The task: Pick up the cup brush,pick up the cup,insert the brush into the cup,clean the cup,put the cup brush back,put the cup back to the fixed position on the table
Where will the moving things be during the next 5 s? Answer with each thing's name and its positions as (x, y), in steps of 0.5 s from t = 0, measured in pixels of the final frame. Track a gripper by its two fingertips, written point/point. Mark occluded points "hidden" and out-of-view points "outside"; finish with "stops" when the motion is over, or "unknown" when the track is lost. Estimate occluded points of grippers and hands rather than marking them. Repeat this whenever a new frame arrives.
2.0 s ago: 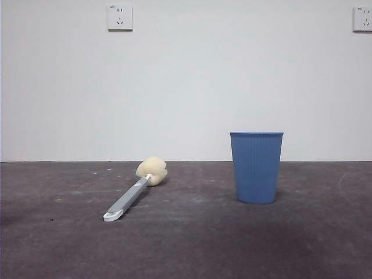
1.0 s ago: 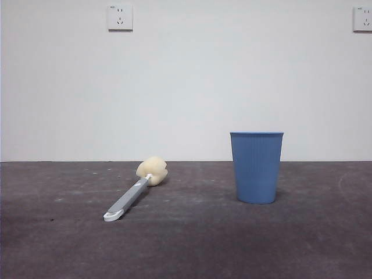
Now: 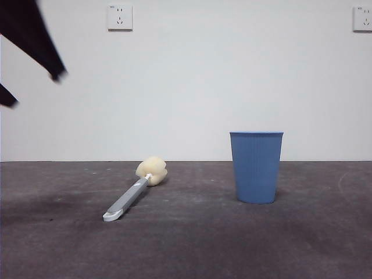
cup brush with grey handle and sponge head: (138, 186) (138, 186) (139, 186) (139, 186) (146, 171) (130, 68) (99, 34) (93, 39) (93, 40) (91, 48) (98, 64)
blue ribbed plastic cup: (256, 167) (256, 167) (256, 167) (256, 167) (256, 167) (256, 167) (256, 167) (256, 167) (257, 167) (257, 140) (303, 123)
left gripper: (15, 105)/(61, 79) (94, 161)/(144, 164) (98, 200)/(145, 207) (112, 206)/(131, 211) (116, 185)/(129, 191) (92, 77)/(105, 82) (55, 42)/(63, 45) (44, 46)/(52, 48) (44, 47)/(52, 48) (29, 52)/(36, 55) (5, 62)/(9, 65)
right gripper: outside outside outside outside outside (305, 22)/(351, 73) (255, 131)/(312, 144) (236, 159)/(288, 165) (231, 159)/(269, 165) (233, 136)/(270, 139) (286, 141)/(307, 130)

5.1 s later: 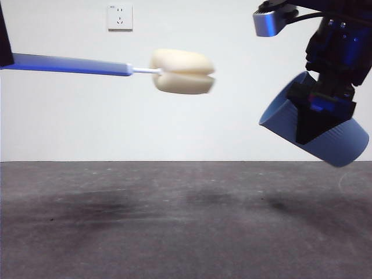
cup brush with grey handle and sponge head: (100, 67) (142, 93) (147, 97) (120, 105) (138, 112) (168, 135) (94, 84) (81, 54) (110, 107) (147, 183) (149, 188)
blue ribbed plastic cup: (314, 120) (300, 114) (289, 119) (280, 127) (271, 128) (275, 128) (288, 131) (292, 50) (309, 0) (341, 0) (305, 12)
left gripper: (0, 64)/(2, 67) (16, 88)/(25, 92) (36, 88)/(42, 94) (8, 87)/(9, 94) (25, 102)/(32, 109) (85, 139)/(92, 145) (4, 62)/(4, 68) (28, 54)/(35, 59) (76, 119)/(90, 124) (123, 201)/(137, 207) (104, 205)/(156, 204)
right gripper: (300, 144)/(317, 129) (297, 144)/(308, 128) (291, 155)/(296, 134) (284, 166)/(288, 143) (277, 168)/(282, 144) (279, 168)/(284, 145) (281, 168)/(294, 148) outside outside outside outside

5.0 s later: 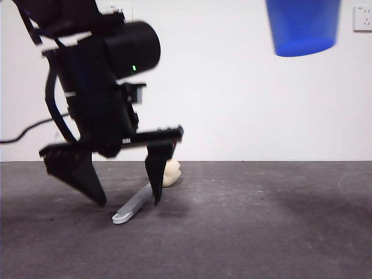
blue ribbed plastic cup: (303, 13) (265, 73) (248, 145) (253, 165) stops
left gripper: (103, 205)/(157, 204) (76, 56)/(117, 38) (0, 19)/(8, 3) (0, 20)/(2, 4) (0, 20)/(1, 4) (0, 20)/(1, 4) (0, 19)/(2, 3) outside outside outside outside
right gripper: outside (236, 69)/(282, 77) (225, 143)/(263, 144) (229, 162)/(267, 163) (232, 169)/(276, 169) (264, 111)/(309, 122) (315, 4)/(353, 34) (325, 0)/(359, 7) stops

